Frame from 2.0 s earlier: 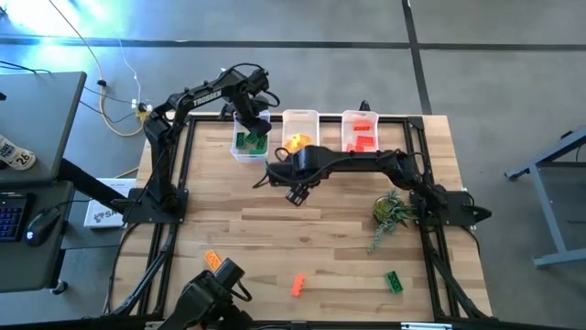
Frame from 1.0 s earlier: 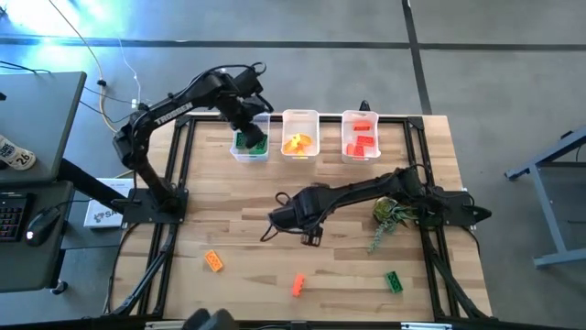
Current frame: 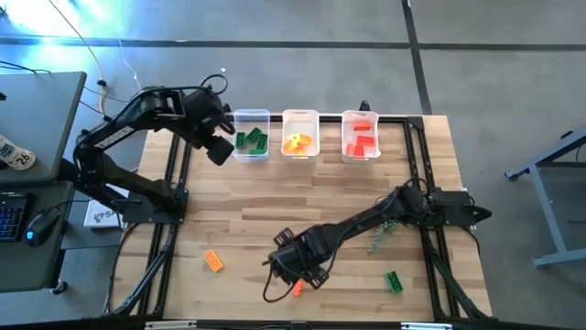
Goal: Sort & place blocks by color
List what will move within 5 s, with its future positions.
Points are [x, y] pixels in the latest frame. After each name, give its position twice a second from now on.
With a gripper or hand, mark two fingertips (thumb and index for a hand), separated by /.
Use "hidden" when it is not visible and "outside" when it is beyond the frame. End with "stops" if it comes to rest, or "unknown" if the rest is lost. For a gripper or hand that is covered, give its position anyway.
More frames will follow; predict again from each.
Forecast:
red block: [299, 285] hidden hidden hidden hidden hidden hidden hidden hidden [355, 136] [352, 140]
robot's left gripper: [219, 145]/[226, 152] [214, 158]/[221, 165] [212, 161]/[219, 168] [212, 161]/[219, 168] [213, 162]/[219, 170] [216, 167]/[221, 176] [218, 171]/[223, 180] [218, 172]/[224, 180] [217, 173]/[224, 181] [215, 188]/[223, 194] [212, 210]/[217, 219]
robot's right gripper: [301, 270]/[289, 255] [302, 285]/[288, 272] [303, 290]/[290, 278] [296, 282]/[293, 279] [291, 248]/[289, 244] [293, 200]/[293, 196] [316, 150]/[318, 146] [344, 121]/[347, 118] [363, 135]/[366, 132] [357, 132]/[361, 127] [357, 115]/[362, 109]

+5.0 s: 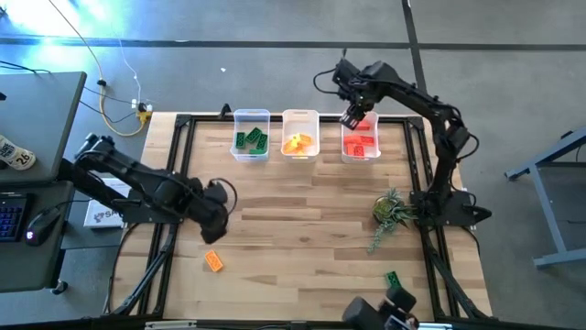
robot's left gripper: [212, 210]/[217, 219] [212, 216]/[214, 226] [215, 216]/[211, 227] [213, 223]/[206, 232] [211, 237]/[201, 247] [217, 248]/[207, 258] [216, 253]/[206, 263] [219, 256]/[211, 266] [218, 258]/[214, 264] [234, 240]/[232, 246] [265, 193]/[265, 199]
robot's right gripper: [357, 115]/[362, 109] [358, 114]/[363, 108] [352, 126]/[358, 121] [344, 138]/[349, 132] [343, 148]/[348, 142] [343, 148]/[348, 141] [343, 148]/[347, 141] [342, 148]/[347, 141] [343, 148]/[347, 141] [342, 147]/[347, 140] [347, 142]/[353, 136]

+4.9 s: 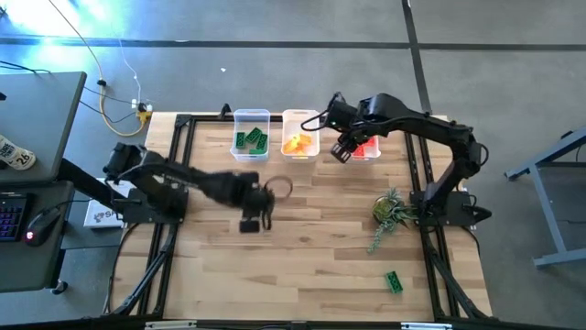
orange block: hidden hidden [292, 134] [294, 134] [298, 135] [304, 143] [308, 147] stops
robot's left gripper: [258, 202]/[258, 209] [286, 160]/[287, 166] [296, 128]/[298, 135] [297, 129]/[299, 136] [300, 123]/[303, 130] [301, 123]/[305, 134] [301, 122]/[307, 134] [294, 114]/[299, 128] [292, 129]/[295, 144] [290, 140]/[293, 155] [281, 151]/[285, 163]
robot's right gripper: [346, 142]/[352, 136] [346, 154]/[353, 149] [344, 176]/[352, 174] [354, 217]/[362, 215] [363, 248]/[372, 247] [380, 271]/[391, 270] [387, 286]/[401, 282] [392, 290]/[405, 286] [391, 288]/[403, 284] [391, 290]/[400, 286] [385, 289]/[391, 287]

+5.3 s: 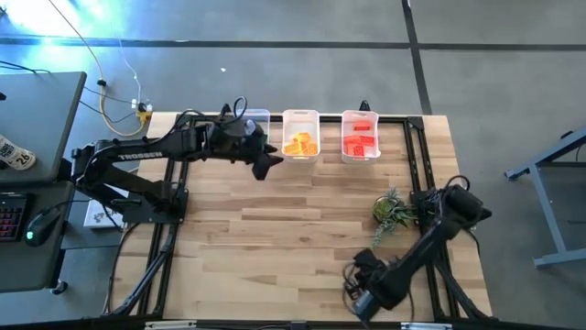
green block: hidden hidden hidden hidden [287, 157] [284, 148] [284, 148] [282, 148] [276, 146] [257, 139] [253, 135]
robot's left gripper: [277, 150]/[283, 159] [275, 149]/[280, 154] [273, 149]/[278, 151] [275, 148]/[281, 149] [276, 148]/[282, 147] [279, 145]/[285, 144] [282, 146]/[287, 146] [284, 147]/[286, 147] [273, 142]/[275, 143] [251, 126]/[253, 128] [246, 122]/[250, 127]
robot's right gripper: [364, 274]/[370, 271] [330, 242]/[334, 236] [311, 210]/[314, 204] [301, 181]/[304, 175] [291, 163]/[294, 157] [283, 148]/[287, 141] [285, 149]/[288, 143] [286, 151]/[289, 143] [284, 152]/[291, 141] stops

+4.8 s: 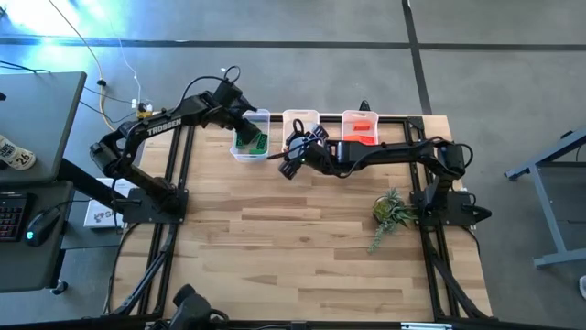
green block: [254, 137] [252, 133] [252, 131] hidden [250, 124] stops
robot's left gripper: [246, 123]/[250, 126] [247, 119]/[253, 125] [262, 132]/[266, 137] [276, 163]/[277, 170] [253, 181]/[253, 190] [241, 188]/[240, 197] [237, 194]/[235, 203] stops
robot's right gripper: [285, 149]/[293, 139] [285, 152]/[294, 143] [279, 172]/[286, 162] [285, 170]/[290, 157] [296, 164]/[299, 149] [296, 144]/[302, 131] [296, 137]/[303, 126] [304, 130]/[311, 119] [346, 132]/[353, 121] [364, 152]/[370, 143] [367, 169]/[371, 160]

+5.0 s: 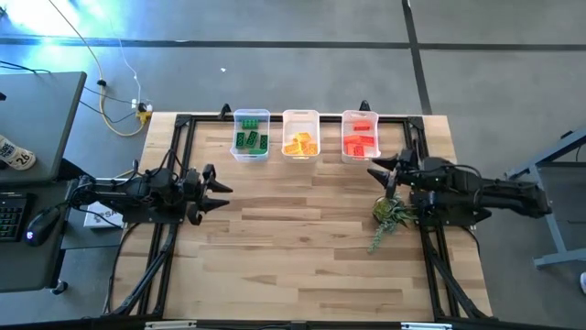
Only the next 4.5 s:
human hand: outside outside outside outside [2, 306]/[15, 293] [5, 288]/[19, 275] [10, 258]/[26, 244] [16, 234]/[33, 219] [18, 232]/[39, 213] [20, 232]/[41, 214]
robot's right gripper: [367, 169]/[371, 160] [367, 182]/[369, 173] stops

